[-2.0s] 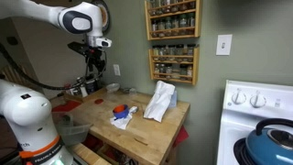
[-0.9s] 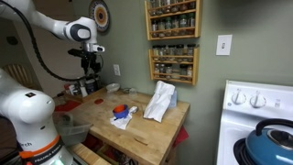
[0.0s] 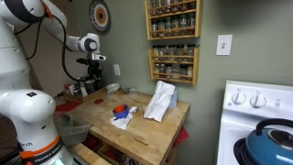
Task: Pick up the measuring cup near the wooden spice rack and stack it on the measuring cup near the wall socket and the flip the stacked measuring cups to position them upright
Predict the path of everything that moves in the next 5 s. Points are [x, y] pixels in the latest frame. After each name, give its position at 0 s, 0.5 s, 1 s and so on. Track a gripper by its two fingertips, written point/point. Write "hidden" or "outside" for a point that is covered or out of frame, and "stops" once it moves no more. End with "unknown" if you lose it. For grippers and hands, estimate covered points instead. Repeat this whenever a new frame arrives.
clear measuring cup: [110, 95] [110, 95] [110, 95] [110, 95] [111, 95] [115, 90] [120, 85] [124, 82] [126, 84] [130, 87] [131, 89]
gripper: [99, 82]/[92, 80] [103, 82]/[97, 80] [109, 88]/[105, 85] [110, 92]/[106, 89] [110, 93]/[108, 91] [112, 93]/[109, 91] [117, 82]/[113, 81] [123, 78]/[120, 78] [126, 79]/[123, 79] [131, 83]/[127, 83] [132, 86]/[128, 86]

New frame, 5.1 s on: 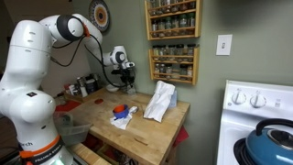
clear measuring cup: [131, 90] [130, 93] [130, 94] [129, 96] [126, 97] [124, 98] [121, 98] [120, 98] stops
clear measuring cup: [132, 93] [130, 94] [130, 95] [129, 97] [127, 98] [125, 99] [122, 99] [120, 98] stops
gripper: [132, 87]/[128, 87] [131, 91]/[127, 90] [131, 91]/[127, 91] [130, 92]/[125, 93] [126, 94]/[121, 96] [125, 94]/[120, 96] [123, 95]/[115, 98] [122, 94]/[115, 97] [122, 94]/[115, 94] [122, 95]/[115, 93] [118, 96]/[115, 95]

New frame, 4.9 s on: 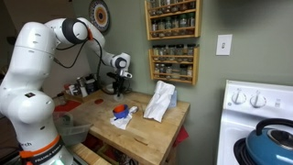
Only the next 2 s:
gripper: [119, 97]/[115, 95] [117, 94]/[116, 94] [119, 93]/[116, 91] [123, 87]/[116, 85] [125, 80]/[117, 78]

